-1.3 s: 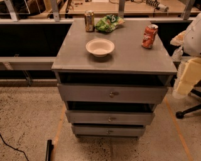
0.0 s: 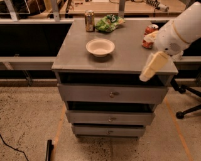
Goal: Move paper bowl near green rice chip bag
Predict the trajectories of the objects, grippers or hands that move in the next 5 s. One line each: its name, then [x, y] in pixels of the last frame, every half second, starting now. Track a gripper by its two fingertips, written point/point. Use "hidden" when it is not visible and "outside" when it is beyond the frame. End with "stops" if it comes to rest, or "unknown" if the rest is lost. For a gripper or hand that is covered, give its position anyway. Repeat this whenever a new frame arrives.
white paper bowl: [100, 47] [100, 47] [100, 47] [100, 47] [100, 47] [101, 46] [101, 45] [101, 41] [101, 32] [103, 31] [104, 32]
robot gripper: [143, 79]/[145, 39] [132, 75]/[135, 40] [124, 74]/[130, 40] [110, 67]/[119, 36] [100, 62]/[111, 33] [98, 57]/[107, 36] [97, 53]/[103, 39] [95, 47]/[101, 38] [96, 36]/[101, 29] [97, 35]/[102, 28] [98, 36]/[103, 29]

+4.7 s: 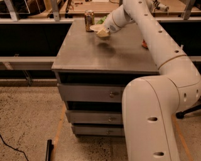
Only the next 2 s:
white paper bowl: [103, 31] [103, 33] [102, 36] stops
robot gripper: [97, 35]/[102, 27] [98, 38]/[104, 28] [98, 44]/[106, 24] [102, 43]/[112, 16] [111, 33]/[123, 1]

